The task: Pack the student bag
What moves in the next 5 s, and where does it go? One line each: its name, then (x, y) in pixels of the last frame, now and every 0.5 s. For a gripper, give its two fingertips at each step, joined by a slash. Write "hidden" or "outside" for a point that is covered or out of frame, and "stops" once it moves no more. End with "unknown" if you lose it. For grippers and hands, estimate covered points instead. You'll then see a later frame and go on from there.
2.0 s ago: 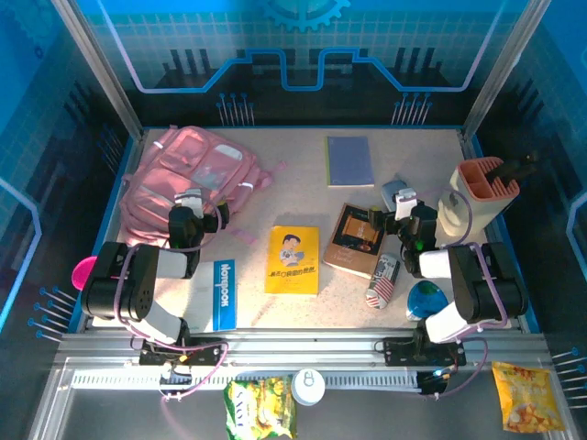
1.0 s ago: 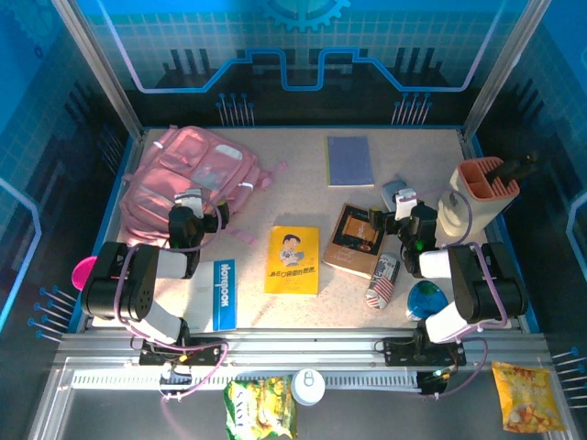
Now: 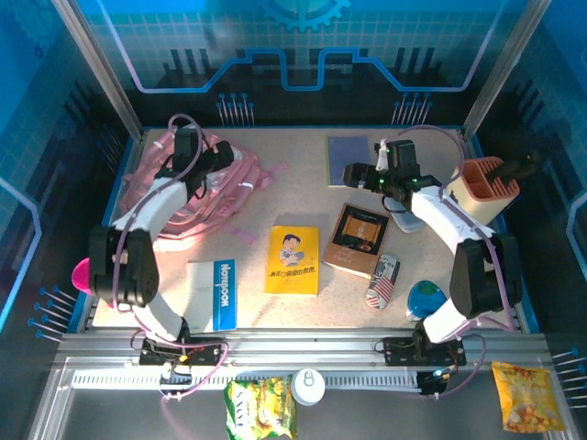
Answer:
pink backpack: (190, 185) (190, 185) (214, 184) (245, 183) (252, 182) (248, 181) (247, 179) (257, 173) (271, 165) stops
robot's left gripper: (195, 161)/(224, 151) (220, 159)/(244, 147) (257, 166)/(280, 160) (289, 163)/(313, 159) (247, 186)/(275, 178) (238, 235)/(263, 223) (249, 238)/(268, 230) (259, 221)/(274, 217) (258, 211)/(276, 208) (279, 216)/(291, 215) (283, 209)/(299, 210)
robot's right gripper: (348, 175)/(376, 179) (335, 186)/(361, 192) (334, 193)/(360, 200) (333, 185)/(354, 199) (307, 198)/(321, 216) (297, 199)/(305, 212) (300, 204)/(301, 205) (306, 186)/(307, 187) (316, 188)/(316, 189) stops

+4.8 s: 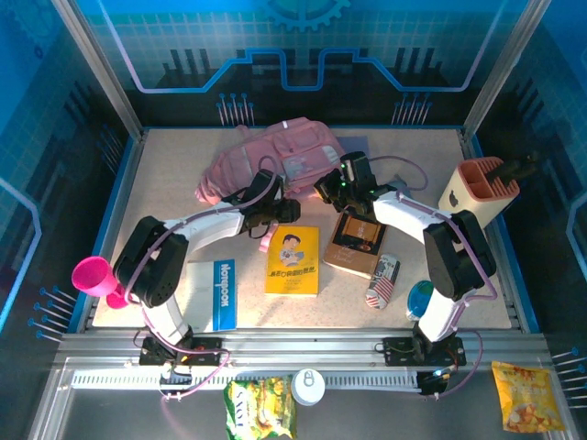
pink backpack: (271, 165) (271, 165) (271, 165) (271, 165) (271, 165) (271, 165) (271, 165) (271, 165) (266, 168) (262, 172) (259, 174)
robot's left gripper: (284, 211)/(296, 211) (284, 208)/(300, 211) (288, 211)/(298, 214) (287, 210)/(296, 211) (284, 207)/(288, 207) (256, 210)/(259, 210) (254, 211)/(262, 211) (258, 212)/(259, 212) (243, 213)/(243, 213) (261, 221)/(261, 221) (269, 223)/(269, 223)
robot's right gripper: (315, 188)/(316, 189) (315, 188)/(316, 188) (315, 188)/(316, 189) (315, 188)/(316, 189) (315, 187)/(315, 188) (314, 187)/(315, 188) (315, 187)/(316, 188) (315, 187)/(316, 188) (309, 177)/(309, 177) (313, 175)/(324, 187) (289, 196)/(299, 208)

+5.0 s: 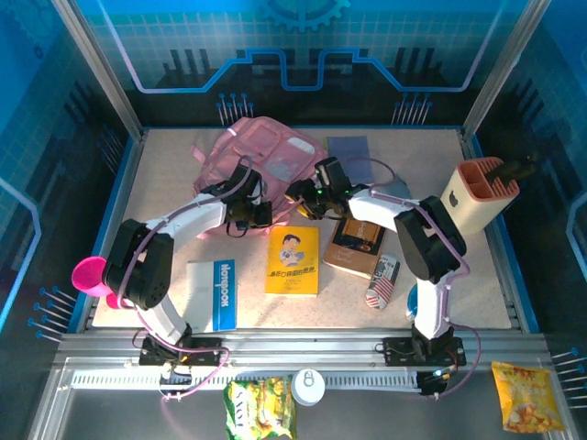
pink backpack: (259, 174) (259, 174) (261, 173) (268, 172) (259, 179) (259, 182) (259, 182) (259, 181) (254, 178) (246, 175) (246, 173)
robot's left gripper: (269, 223)/(269, 223) (269, 224)/(270, 224) (255, 227)/(255, 227) (240, 227)/(240, 227) (268, 239)/(268, 239) (275, 235)/(275, 235) (276, 234)/(276, 234) (272, 230)/(272, 230) (246, 232)/(247, 232) (258, 235)/(258, 235) (274, 215)/(274, 215)
robot's right gripper: (288, 196)/(299, 208) (285, 205)/(293, 213) (289, 202)/(291, 203) (300, 191)/(302, 193) (297, 183)/(302, 188) (303, 194)/(315, 208) (286, 211)/(297, 223) (291, 212)/(293, 213) (302, 196)/(303, 197) (305, 176)/(317, 186) (295, 193)/(311, 211)

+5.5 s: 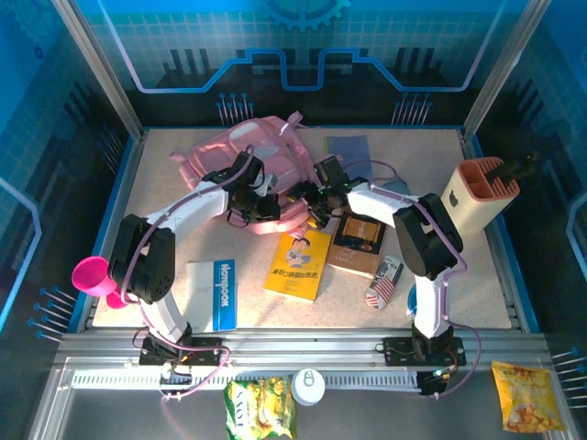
pink backpack: (248, 172) (248, 172) (249, 171) (251, 170) (250, 171) (241, 172) (229, 173) stops
yellow book: (298, 264) (298, 264) (298, 264) (298, 264) (298, 264) (298, 264) (298, 264) (298, 264) (298, 264) (300, 258) (301, 252)
robot's left gripper: (279, 218)/(279, 218) (277, 220)/(277, 220) (254, 224)/(255, 224) (224, 219)/(224, 219) (205, 210)/(209, 209) (185, 210)/(203, 199) (201, 213)/(221, 199) (234, 227)/(260, 214) (258, 254)/(283, 243) (269, 266)/(291, 257) (274, 266)/(293, 256)
robot's right gripper: (290, 201)/(307, 220) (295, 206)/(302, 213) (301, 199)/(306, 203) (305, 196)/(309, 200) (303, 197)/(308, 201) (284, 198)/(290, 202) (269, 204)/(288, 212) (304, 222)/(322, 227) (305, 238)/(322, 243) (299, 220)/(313, 224) (305, 236)/(319, 240)

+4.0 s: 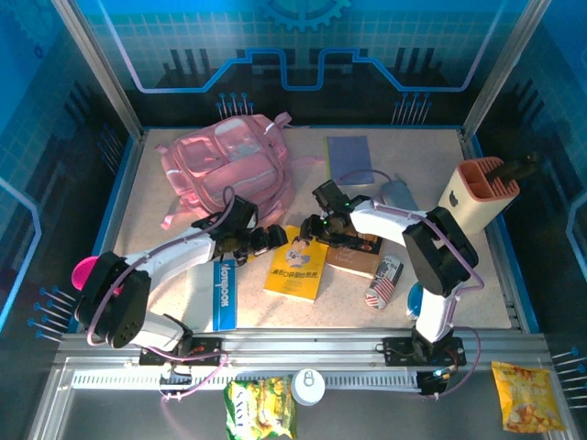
yellow book: (298, 264) (300, 258) (301, 252) (304, 248) (309, 248) (313, 248) (315, 245) (317, 242) (291, 202) (282, 190) (274, 179)
robot's left gripper: (258, 255)/(284, 243) (269, 266)/(291, 257) (274, 266)/(293, 256) (282, 264)/(299, 256) (285, 261)/(302, 253) (290, 259)/(302, 252) (302, 247)/(310, 242) (305, 244)/(307, 242) (282, 207)/(284, 205) (260, 182)/(261, 179) (264, 176)/(265, 174)
robot's right gripper: (305, 238)/(322, 242) (299, 221)/(313, 224) (305, 236)/(319, 240) (313, 240)/(327, 242) (317, 240)/(330, 243) (318, 240)/(331, 242) (321, 238)/(334, 242) (322, 237)/(337, 241) (327, 208)/(343, 225) (303, 190)/(313, 211) (285, 179)/(289, 196)

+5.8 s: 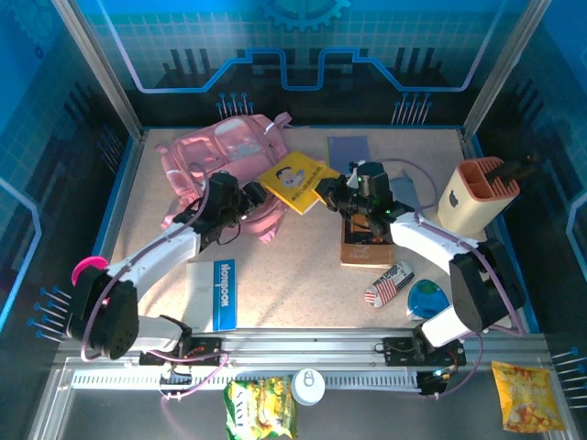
pink backpack: (229, 173) (229, 173) (239, 187) (240, 187) (240, 188) (240, 187) (240, 187) (242, 186) (247, 186) (254, 188) (256, 188)
yellow book: (300, 182) (323, 183) (338, 190) (344, 190) (350, 191) (352, 190) (353, 190) (348, 183) (318, 199) (283, 179) (263, 174)
robot's left gripper: (243, 208)/(261, 193) (261, 211)/(281, 205) (287, 230)/(308, 226) (273, 203)/(298, 211) (262, 200)/(278, 210) (261, 201)/(273, 210) (266, 202)/(267, 203) (255, 175)/(256, 176) (256, 164)/(257, 164) (258, 158)/(259, 159) (258, 158)/(259, 159)
robot's right gripper: (314, 188)/(315, 190) (336, 190)/(338, 192) (349, 196)/(351, 198) (359, 195)/(361, 197) (362, 197)/(364, 200) (363, 197)/(365, 199) (364, 197)/(366, 199) (361, 193)/(362, 195) (334, 205)/(336, 207) (294, 181)/(296, 183) (278, 178)/(280, 180)

